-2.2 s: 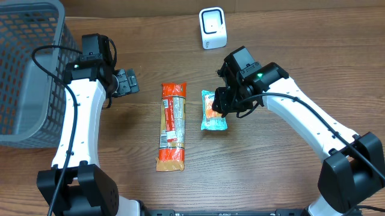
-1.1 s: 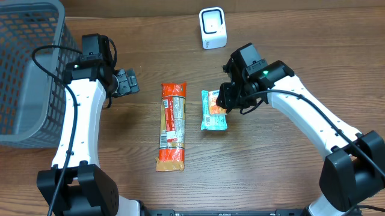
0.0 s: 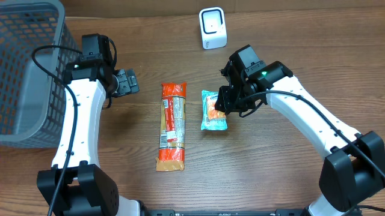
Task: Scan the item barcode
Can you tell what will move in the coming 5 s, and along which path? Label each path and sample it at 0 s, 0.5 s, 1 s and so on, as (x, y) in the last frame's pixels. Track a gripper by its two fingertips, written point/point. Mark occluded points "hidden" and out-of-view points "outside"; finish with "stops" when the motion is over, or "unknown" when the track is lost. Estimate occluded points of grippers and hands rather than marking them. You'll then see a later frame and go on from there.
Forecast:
orange tissue pack: (216, 107) (216, 107) (216, 108) (216, 109) (218, 107) (227, 98) (236, 89) (267, 100) (267, 105) (267, 107) (272, 105)
robot's right gripper: (217, 109)/(224, 108) (215, 108)/(226, 107) (216, 107)/(226, 106) (219, 106)/(227, 106) (219, 109)/(219, 109) (223, 98)/(223, 98) (236, 91)/(236, 91) (275, 107)/(275, 107) stops

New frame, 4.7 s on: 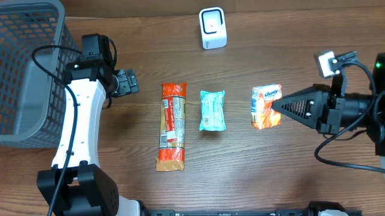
orange tissue pack: (266, 107) (276, 104) hidden hidden hidden hidden hidden hidden hidden (211, 17) hidden
robot's right gripper: (274, 105)/(274, 105) (283, 105)/(283, 105) (263, 92)/(263, 92) (259, 54)/(259, 54) (228, 21)/(228, 21) (218, 23)/(218, 23) (219, 13)/(219, 13) (216, 16)/(216, 16) (216, 20)/(216, 20) (214, 22)/(214, 22) (216, 17)/(216, 17)

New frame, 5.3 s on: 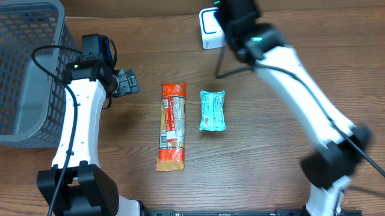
orange tissue pack: hidden hidden (300, 113) (303, 121) stops
robot's right gripper: outside (302, 52)/(302, 52) (302, 107)/(306, 107) (280, 103)/(310, 105) (275, 87)/(303, 90) stops

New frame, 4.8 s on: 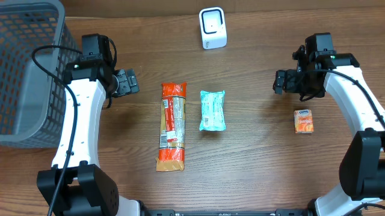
robot's right gripper: (275, 87)/(303, 89) (275, 83)/(302, 85) (259, 90)/(281, 95) (240, 94)/(250, 96) (215, 108)/(226, 108) (216, 103)/(228, 104) (217, 107)/(229, 108) (212, 108)/(222, 108) (213, 108)/(222, 108) (216, 109)/(217, 109) (219, 108)/(220, 108)

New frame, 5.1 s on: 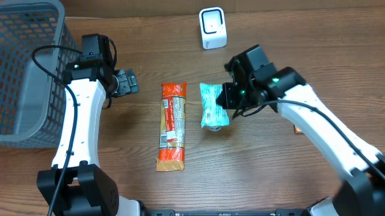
teal wipes packet: (214, 105) (215, 97) (214, 94) (217, 100) (219, 101) (223, 101) (224, 101) (223, 84) (241, 32) (220, 1) (213, 0)
robot's right gripper: (219, 102)/(219, 102) (220, 94)/(220, 94) (219, 92)/(219, 92) (222, 98)/(222, 98) (224, 99)/(224, 99) (228, 99)/(228, 99) (229, 99)/(229, 99) (228, 83)/(228, 83) (246, 30)/(246, 30) (221, 18)/(221, 18) outside

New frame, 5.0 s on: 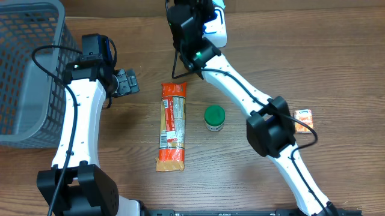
teal wipes packet: (213, 0) (208, 6) (203, 14) (201, 18) (204, 22) (205, 23) (204, 23) (201, 20) (211, 7) (230, 33) (239, 71)
robot's right gripper: outside (206, 4)/(206, 4) (203, 19)/(203, 19) (200, 21)/(200, 21) (201, 27)/(201, 27) (201, 28)/(201, 28) (202, 28)/(202, 28) (198, 25)/(198, 25) (210, 1)/(210, 1) (233, 6)/(233, 6) (277, 52)/(278, 52)

